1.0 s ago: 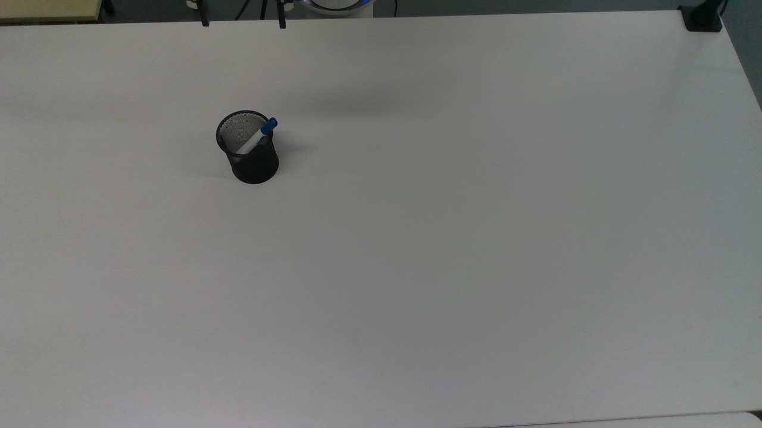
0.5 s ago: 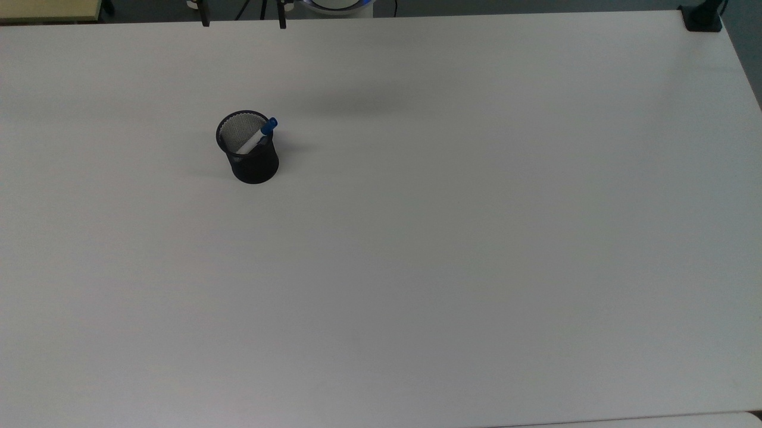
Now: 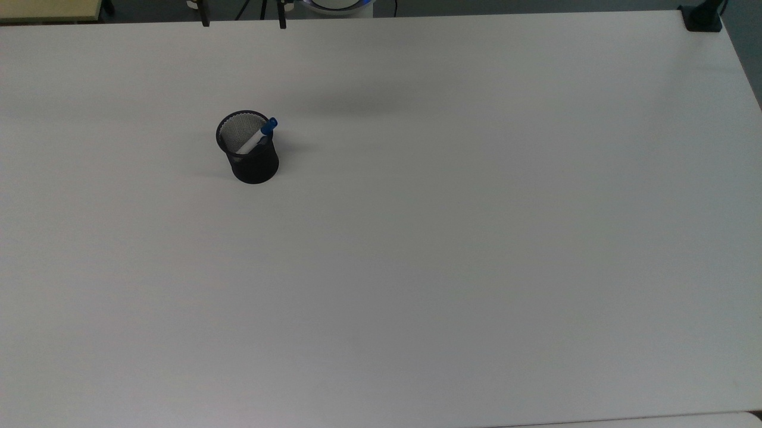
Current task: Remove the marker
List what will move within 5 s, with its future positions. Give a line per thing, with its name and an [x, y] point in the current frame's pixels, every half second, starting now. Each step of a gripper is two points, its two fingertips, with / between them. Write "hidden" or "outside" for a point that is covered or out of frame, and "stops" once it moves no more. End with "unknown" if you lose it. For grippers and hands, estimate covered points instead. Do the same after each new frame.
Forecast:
white marker with blue cap: [255, 139] [255, 139] [255, 139] [255, 139] [255, 139] [257, 138] [259, 137] [258, 134] [254, 133] [247, 123] [243, 85]
gripper: [211, 26]/[280, 27] [212, 27]/[281, 27] [218, 37]/[281, 24] [229, 100]/[285, 86] [241, 130]/[293, 122] [265, 135]/[293, 130] [264, 137]/[290, 133] [256, 128]/[282, 124] [257, 124]/[269, 123] [244, 115]/[257, 114] [234, 68]/[249, 68]

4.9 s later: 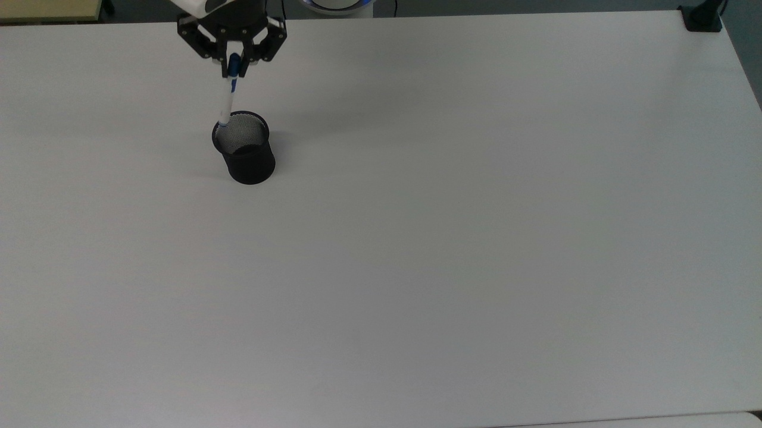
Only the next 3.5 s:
white marker with blue cap: [230, 89] [301, 68] [357, 74] [383, 107] [390, 141] [384, 155] stops
gripper: [228, 76]/[243, 77] [299, 41]/[314, 40] [358, 66]/[371, 67] [385, 110]/[397, 114] [383, 119]/[411, 128] [369, 112]/[420, 127] [329, 62]/[387, 80] [252, 8]/[318, 20]

